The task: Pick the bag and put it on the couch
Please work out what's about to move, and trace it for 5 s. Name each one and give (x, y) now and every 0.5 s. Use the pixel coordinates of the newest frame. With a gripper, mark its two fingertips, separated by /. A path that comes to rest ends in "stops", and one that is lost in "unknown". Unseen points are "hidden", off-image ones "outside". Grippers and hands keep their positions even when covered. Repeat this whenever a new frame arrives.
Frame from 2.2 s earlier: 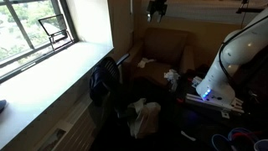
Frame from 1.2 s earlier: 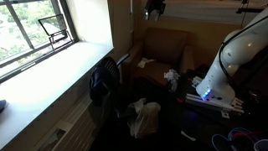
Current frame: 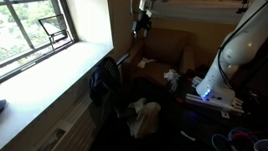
gripper: (144, 36)/(136, 37) (144, 52)/(137, 54) (141, 57)/(133, 60) (141, 65)/(132, 67) (141, 71)/(132, 74) (142, 76)/(133, 79) (140, 81)/(132, 84) (133, 81)/(125, 82) (133, 82)/(124, 84) (136, 84)/(128, 86) (135, 86)/(126, 87)

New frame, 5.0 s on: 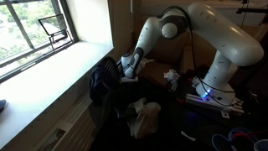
black backpack: (145, 93) (145, 93) (145, 93) (146, 91) (147, 88) (148, 85) (153, 74) (159, 68) (165, 60) (171, 55) (173, 58)
gripper: (135, 86)/(126, 87) (134, 87)/(126, 87) (134, 89)/(129, 89) (132, 88)/(131, 88) (131, 74)/(130, 74) (135, 53)/(134, 53) (153, 36)/(152, 36) (164, 31)/(163, 30) (173, 25)/(173, 24) (187, 17)/(187, 17) (185, 18)/(185, 16)

